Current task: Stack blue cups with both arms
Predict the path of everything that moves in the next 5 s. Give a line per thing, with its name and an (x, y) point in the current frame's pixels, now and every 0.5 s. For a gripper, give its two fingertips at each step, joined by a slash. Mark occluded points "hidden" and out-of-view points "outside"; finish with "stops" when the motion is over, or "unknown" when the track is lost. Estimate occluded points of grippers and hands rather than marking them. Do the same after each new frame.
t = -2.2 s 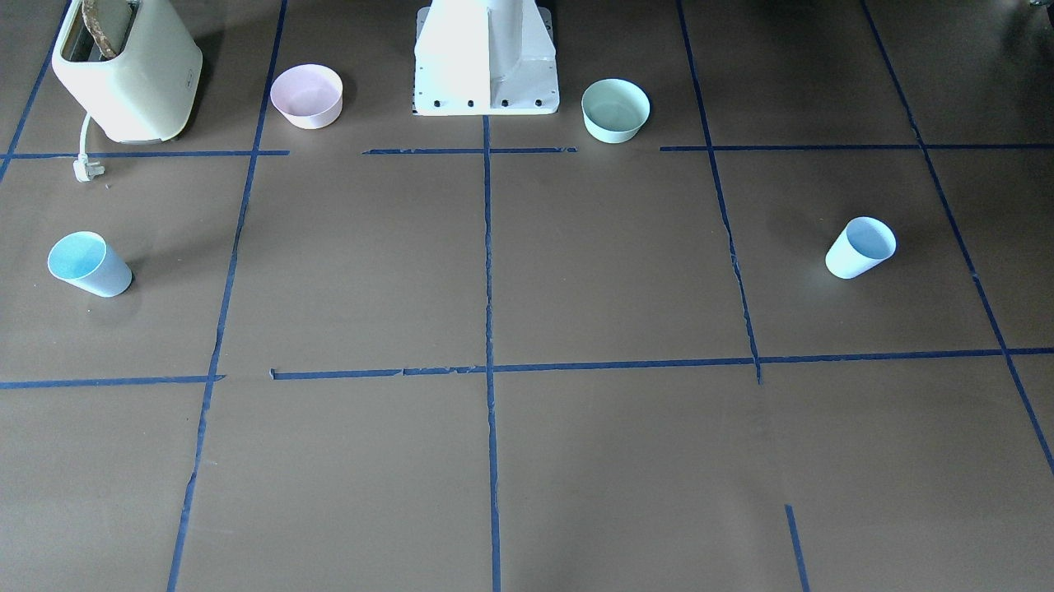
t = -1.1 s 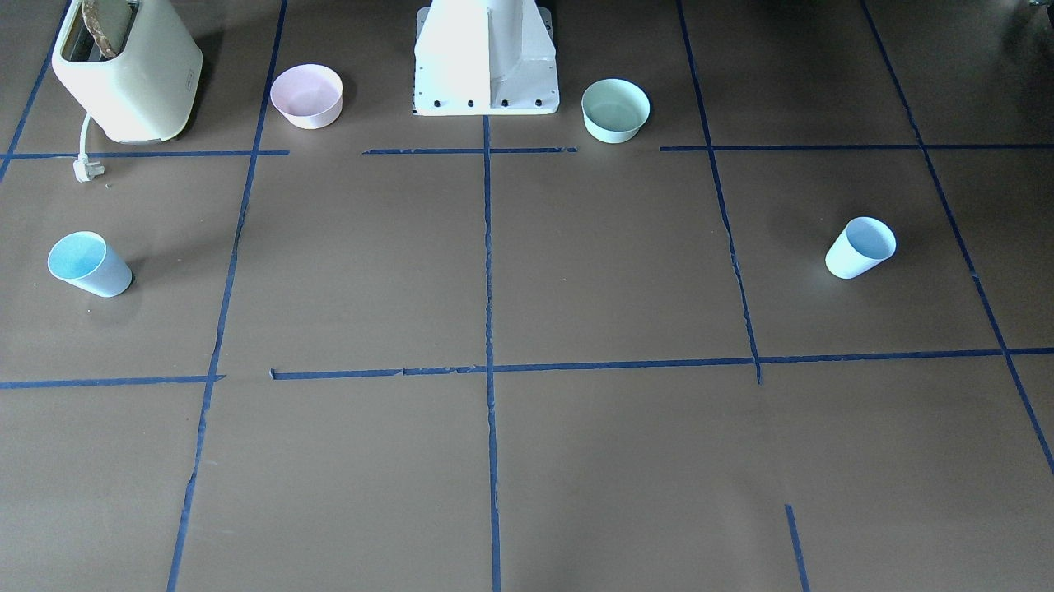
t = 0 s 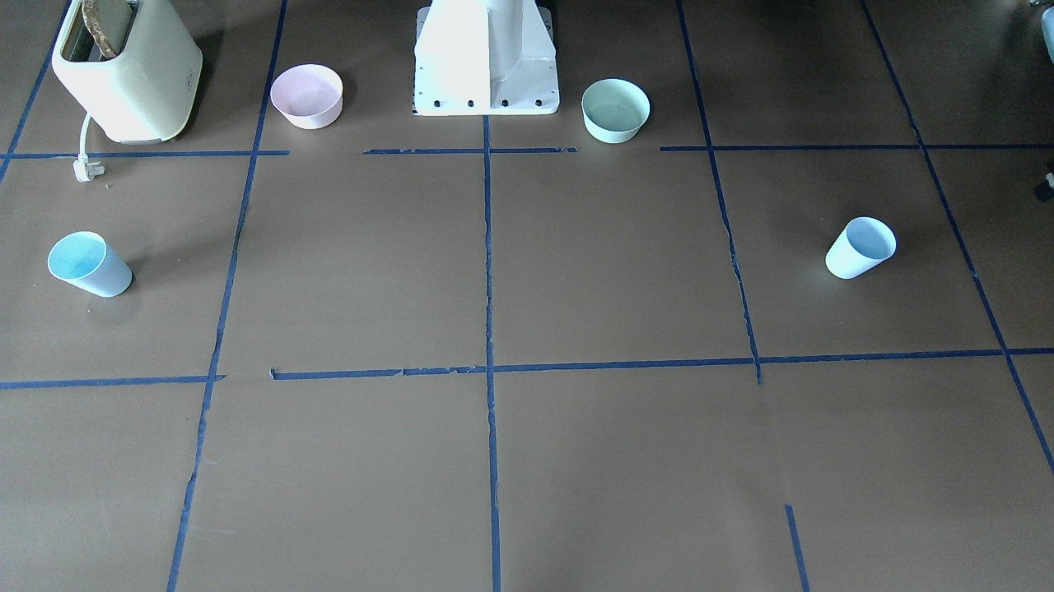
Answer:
pale blue cup: (860, 247) (860, 247) (860, 247) (857, 245) (851, 243) (841, 240) (712, 237) (583, 233) (513, 238) (491, 250) (483, 255)
robot's left gripper: outside/(1039, 198) (977, 220)/(924, 219) (928, 236)/(879, 238) (913, 239)/(864, 240) (892, 244)/(866, 245) (861, 239)/(860, 239) (787, 231)/(785, 231) (600, 224)/(598, 225) (509, 237)/(508, 237) (504, 248)/(502, 248) (512, 248)/(503, 250)

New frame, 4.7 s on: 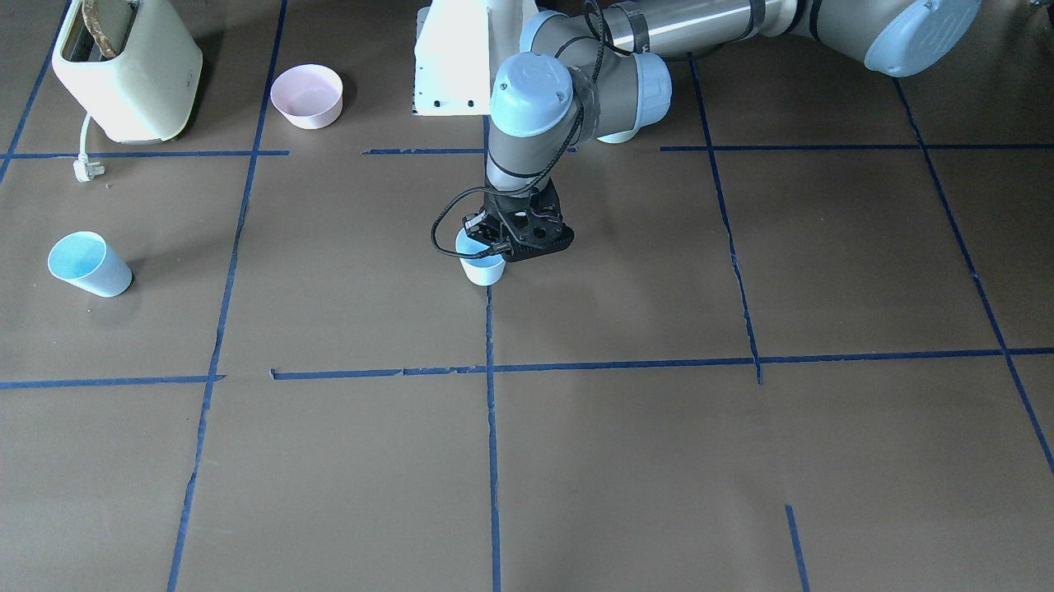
light blue cup: (89, 263) (89, 263) (89, 263) (89, 263) (89, 263) (89, 263) (89, 263) (89, 263) (89, 263) (90, 260) (136, 250)
robot's left gripper: (506, 248)/(504, 249) (521, 246)/(499, 251) (537, 232)/(481, 242) (585, 197)/(525, 203) (720, 146)/(654, 146) (761, 129)/(694, 128) (770, 127)/(703, 127) (772, 126)/(704, 127) (772, 124)/(704, 125) (772, 124)/(704, 124) (785, 128)/(718, 129)
robot's right gripper: outside outside outside outside outside (25, 247)/outside (79, 253)/(24, 257) (93, 261)/(38, 263) (90, 264)/(41, 265) (75, 266)/(71, 266) (96, 252)/(94, 252)

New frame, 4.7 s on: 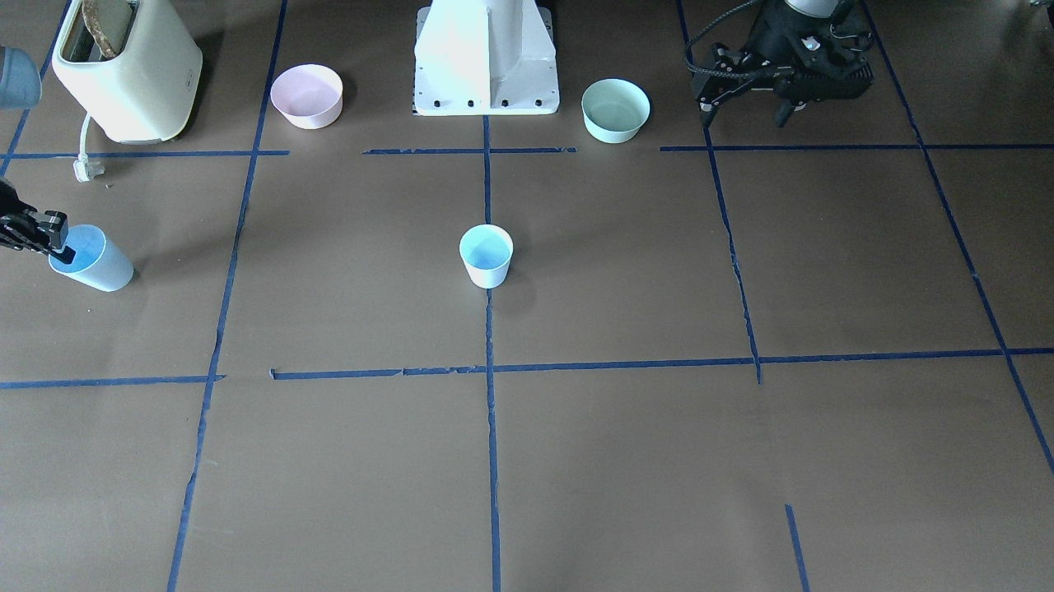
light blue cup: (91, 258) (163, 244) (251, 230) (368, 216) (472, 205) (487, 213) (484, 246) stops
robot's left gripper: (772, 124)/(705, 125) (806, 136)/(738, 135) (918, 178)/(844, 176) (1027, 242)/(952, 233) outside/(993, 245) outside/(1009, 242) outside/(1011, 242) outside/(1018, 243) outside outside outside
robot's right gripper: (78, 262)/(77, 262) (116, 247)/(113, 247) (256, 228)/(254, 228) (406, 197)/(404, 197) (453, 209)/(451, 209) (467, 216)/(465, 216) (481, 213)/(447, 214) (474, 208)/(410, 211) (338, 231)/(267, 239) (112, 262)/(35, 273) outside

